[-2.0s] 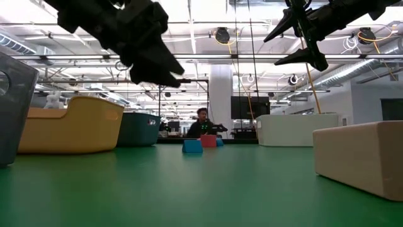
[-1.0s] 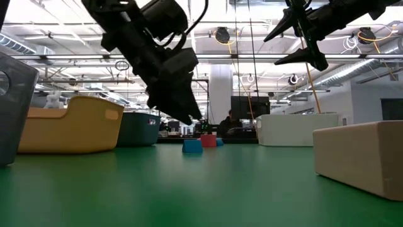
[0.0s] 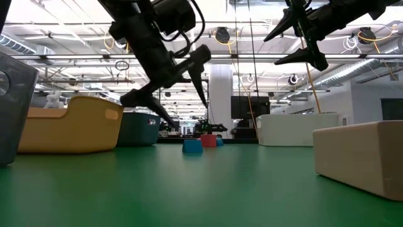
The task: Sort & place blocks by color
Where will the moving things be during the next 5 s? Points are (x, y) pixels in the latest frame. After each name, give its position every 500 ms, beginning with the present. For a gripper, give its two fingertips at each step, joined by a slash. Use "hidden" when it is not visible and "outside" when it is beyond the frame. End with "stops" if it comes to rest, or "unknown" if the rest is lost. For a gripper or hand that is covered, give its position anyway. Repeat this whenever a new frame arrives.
blue wedge block: (193, 146) (194, 146) (195, 146) (203, 146) (208, 146) (208, 146) (208, 146) (210, 146) (220, 123) (232, 89) hidden
robot's left gripper: (177, 127)/(207, 108) (180, 143)/(212, 124) (190, 153)/(220, 133) (195, 150)/(220, 133) (210, 132)/(226, 122) (203, 135)/(216, 134) (206, 150)/(222, 149) (209, 153)/(219, 154) (230, 134)/(238, 131) (223, 76)/(228, 68) (146, 26)/(149, 8)

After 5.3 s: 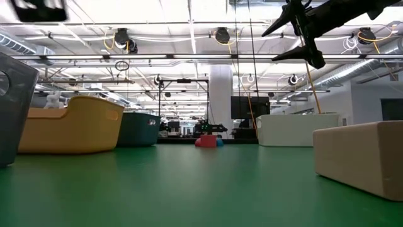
robot's left gripper: outside outside outside (50, 49)/(25, 29) (156, 52)/(155, 44) (193, 74)/(199, 68) (200, 96)/(209, 92) (204, 126)/(218, 125) (203, 135)/(216, 136) (205, 138)/(217, 139) (208, 141)/(217, 145)

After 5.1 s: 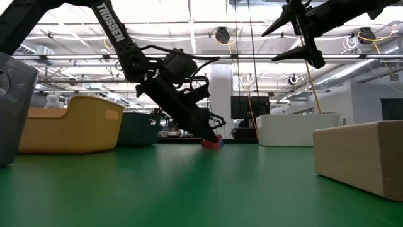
red rectangular block: (213, 140) (213, 141) (213, 141) (214, 141) (218, 141) (220, 136) (215, 101) (179, 91) (152, 99) (140, 108) (133, 114)
robot's left gripper: (208, 140)/(217, 143) (210, 137)/(219, 138) (211, 135)/(220, 136) (212, 140)/(219, 141) (214, 143)/(220, 144) (216, 142)/(220, 142) (215, 106)/(220, 105) (177, 87)/(182, 87) (149, 104)/(154, 104) (130, 108)/(135, 108) (128, 118)/(135, 117)

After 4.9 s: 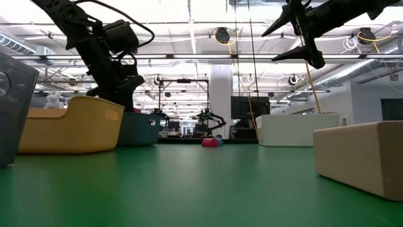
robot's left gripper: (129, 117)/(135, 117) (131, 116)/(142, 114) (165, 88)/(172, 82) (185, 88)/(192, 83) (199, 97)/(208, 92) (205, 114)/(214, 109) (203, 126)/(214, 124) (202, 125)/(214, 123) (205, 134)/(221, 132) (207, 141)/(222, 141) (206, 146)/(215, 146)

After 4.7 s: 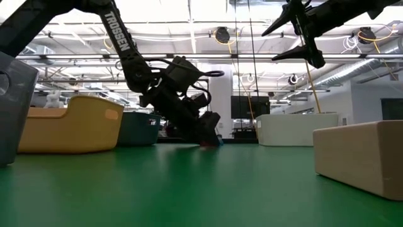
red rounded block: (209, 143) (210, 143) (204, 136) (175, 105) (157, 86) hidden hidden hidden hidden hidden hidden
robot's left gripper: (204, 144)/(219, 145) (207, 146)/(213, 146) (208, 140)/(214, 139) (188, 104)/(194, 101) (133, 83)/(138, 80) (82, 94)/(87, 92) (75, 127)/(81, 123) (74, 129)/(83, 124) (81, 121)/(91, 115) (126, 88)/(134, 78) (172, 52)/(176, 42)

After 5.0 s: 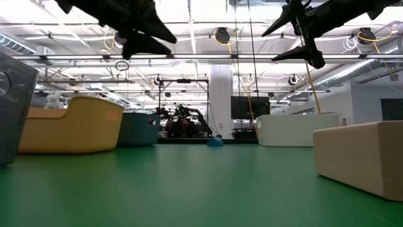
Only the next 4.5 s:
robot's left gripper: (172, 52)/(176, 42) (189, 70)/(193, 60) (203, 75)/(208, 64) (213, 99)/(220, 93) (218, 110)/(220, 114) (213, 127)/(223, 126) (211, 133)/(221, 133) (208, 141)/(215, 144) (197, 132)/(208, 130) (191, 78)/(199, 70)

